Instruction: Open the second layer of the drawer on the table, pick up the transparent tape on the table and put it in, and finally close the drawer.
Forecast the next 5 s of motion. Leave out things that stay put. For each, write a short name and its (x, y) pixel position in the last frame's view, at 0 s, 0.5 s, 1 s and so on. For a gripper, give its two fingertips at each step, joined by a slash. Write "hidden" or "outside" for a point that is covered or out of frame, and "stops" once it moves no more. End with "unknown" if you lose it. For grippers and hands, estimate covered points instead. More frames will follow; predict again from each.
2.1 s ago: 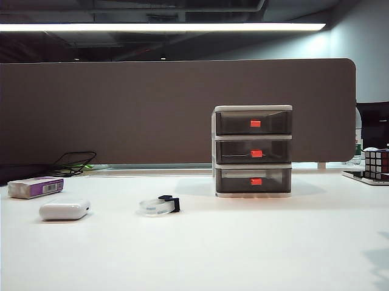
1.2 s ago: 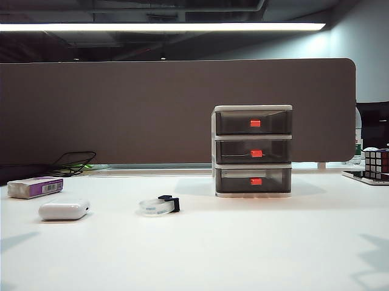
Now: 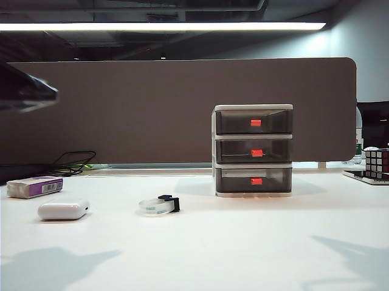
robot's left gripper: (56, 102)/(58, 100) (176, 105)/(178, 103) (218, 120)/(231, 113) (276, 143)/(291, 139) (255, 151)/(269, 150) (239, 163)/(268, 160) (246, 169)/(273, 164) (241, 166)/(266, 161) (237, 160)/(262, 156) (238, 157)/(263, 153) (241, 156)/(257, 153)
robot's right gripper: outside (382, 26)/(382, 26) (331, 76)/(331, 76) (314, 90)/(314, 90) (307, 81)/(307, 81) stops

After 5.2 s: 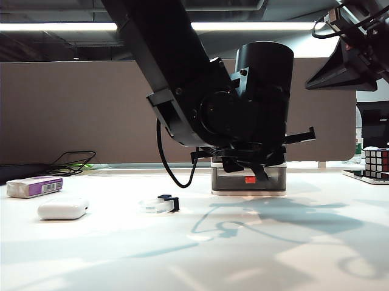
translucent second drawer with red handle: (249, 150) (247, 150) (246, 150) (246, 150) (245, 150) stops
white three-drawer cabinet: (249, 150) (247, 150) (246, 150) (246, 150) (245, 150) (243, 150) (243, 150) (244, 150) (244, 150) (240, 150) (236, 150)
robot's left gripper: (242, 154)/(253, 152) (244, 153)/(248, 152) (244, 154)/(248, 153) (244, 155)/(247, 154) (242, 156)/(246, 156) (239, 159)/(243, 159) (240, 159)/(243, 159) (245, 160)/(248, 159) (247, 160)/(250, 160) (236, 169)/(239, 169) (248, 169)/(252, 168)
robot's right gripper: (306, 81)/(306, 81) (300, 90)/(300, 90) (270, 112)/(270, 112) (251, 109)/(251, 109) (247, 113)/(247, 113) (256, 92)/(256, 92) (258, 96)/(258, 96) (258, 111)/(258, 111) stops

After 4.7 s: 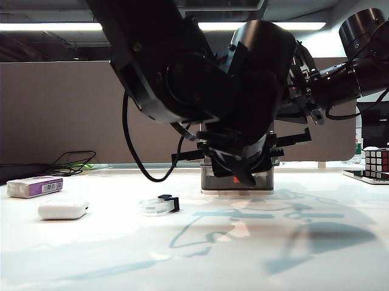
transparent tape with black dispenser: (159, 206) (159, 206) (159, 206) (159, 206) (159, 206) (159, 206) (160, 206) (161, 206) hidden (156, 185) (170, 88)
translucent second drawer with red handle: (238, 152) (247, 153) (250, 154) stops
robot's left gripper: (239, 167)/(243, 166) (261, 171)/(265, 170) (239, 189)/(270, 187) (197, 127)/(213, 128) (125, 150)/(132, 150) (115, 155)/(135, 155) (139, 205)/(165, 219) (158, 203)/(185, 218) (167, 203)/(180, 211) (158, 185)/(171, 192) (171, 86)/(185, 86)
robot's right gripper: (255, 110)/(255, 110) (256, 110)/(256, 110) (256, 108)/(256, 108) (255, 107)/(255, 107) (252, 105)/(252, 105) (249, 104)/(249, 104) (241, 103)/(241, 103) stops

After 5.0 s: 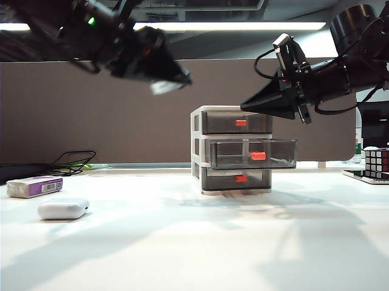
transparent tape with black dispenser: (170, 84) (215, 92) (234, 117) (234, 146) (233, 159) (233, 160) (233, 160) (230, 158) (225, 156) (219, 154) (218, 154)
translucent second drawer with red handle: (250, 154) (250, 154) (250, 154) (250, 154) (250, 154) (250, 154) (250, 154) (247, 152) (241, 151) (236, 150) (235, 150)
robot's left gripper: (173, 83)/(187, 83) (218, 91)/(232, 89) (233, 113)/(247, 113) (228, 124)/(253, 124) (228, 117)/(243, 116) (243, 101)/(245, 100) (255, 149)/(257, 148) (246, 151)/(248, 151) (232, 137)/(234, 137) (219, 147)/(221, 148) (244, 139)/(246, 139)
robot's right gripper: (241, 103)/(241, 103) (241, 103)/(241, 103) (242, 102)/(242, 102) (242, 101)/(242, 101) (241, 101)/(241, 101) (240, 59)/(240, 59) (230, 68)/(230, 68) (230, 96)/(230, 96) (233, 99)/(233, 99) (233, 99)/(233, 99) (228, 93)/(228, 93)

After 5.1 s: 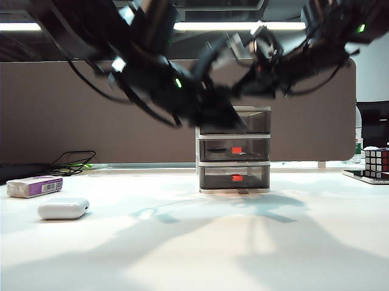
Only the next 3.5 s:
robot's left gripper: (241, 131)/(243, 131) (150, 76)/(153, 76) (58, 51)/(61, 51) (0, 59)/(3, 57) outside outside outside outside
robot's right gripper: (229, 88)/(229, 88) (262, 50)/(262, 50) (319, 50)/(319, 50) (381, 88)/(381, 88) outside outside outside outside

